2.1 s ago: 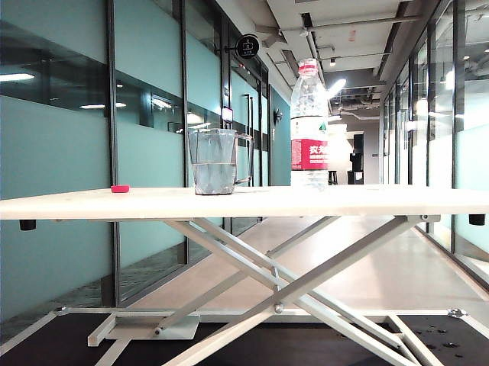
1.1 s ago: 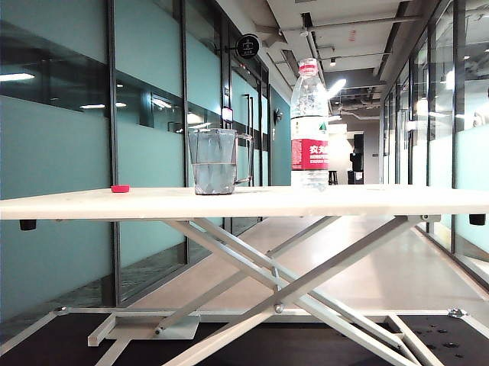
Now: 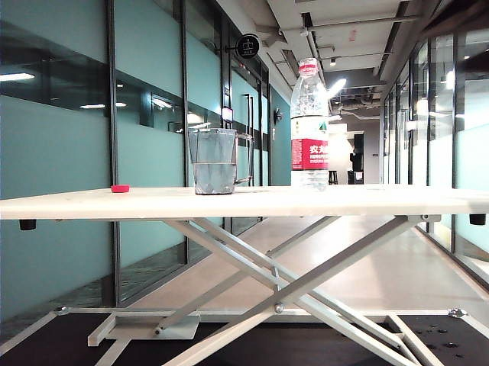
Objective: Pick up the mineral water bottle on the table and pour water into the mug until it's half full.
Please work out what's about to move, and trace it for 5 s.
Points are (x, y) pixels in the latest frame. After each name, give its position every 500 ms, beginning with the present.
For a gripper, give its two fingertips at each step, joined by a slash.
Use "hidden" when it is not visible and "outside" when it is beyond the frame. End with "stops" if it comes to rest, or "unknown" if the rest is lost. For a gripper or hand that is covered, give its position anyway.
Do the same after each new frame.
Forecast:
clear water bottle with red label: (309, 126) (309, 126) (309, 126) (309, 126) (308, 126) (308, 126) (307, 126) (308, 124) (302, 128) (299, 134) (305, 131)
robot's right gripper: (418, 30)/(461, 62) (359, 94)/(392, 105) (320, 126)/(347, 133) (297, 142)/(324, 147) (287, 143)/(315, 150) (283, 140)/(312, 146) (287, 142)/(304, 146) (294, 144)/(310, 144) (289, 150)/(307, 144) (289, 158)/(304, 147) (308, 155)/(319, 139)

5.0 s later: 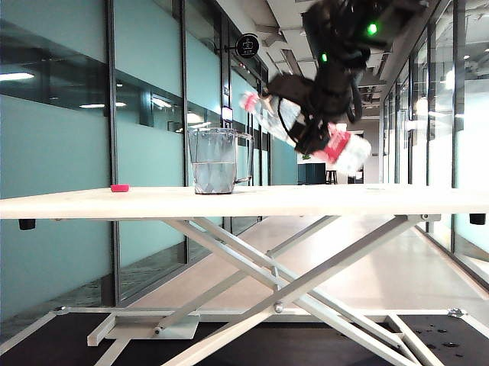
clear water bottle with red label: (306, 130) (302, 126) (299, 121) (297, 114) (298, 99) (298, 98) (298, 98) (298, 98) (298, 98) (292, 98) (277, 87)
robot's right gripper: (306, 153)/(317, 137) (297, 147)/(302, 127) (300, 139)/(302, 117) (308, 132)/(306, 111) (309, 116)/(307, 93) (309, 115)/(307, 93) (309, 115)/(307, 93) (309, 115)/(307, 93) (309, 115)/(307, 93) (308, 115)/(307, 93) (270, 122)/(284, 109)

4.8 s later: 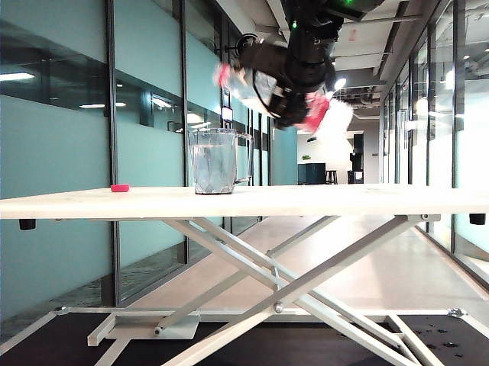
clear water bottle with red label: (285, 98) (268, 72) (315, 80) (330, 109) (335, 120) stops
robot's right gripper: (286, 123)/(296, 104) (265, 92)/(272, 89) (303, 99)/(311, 99) (320, 128)/(328, 129) (311, 140)/(336, 142) (301, 143)/(336, 146) (314, 126)/(349, 131) (361, 85)/(407, 93) (476, 63)/(478, 64) outside outside

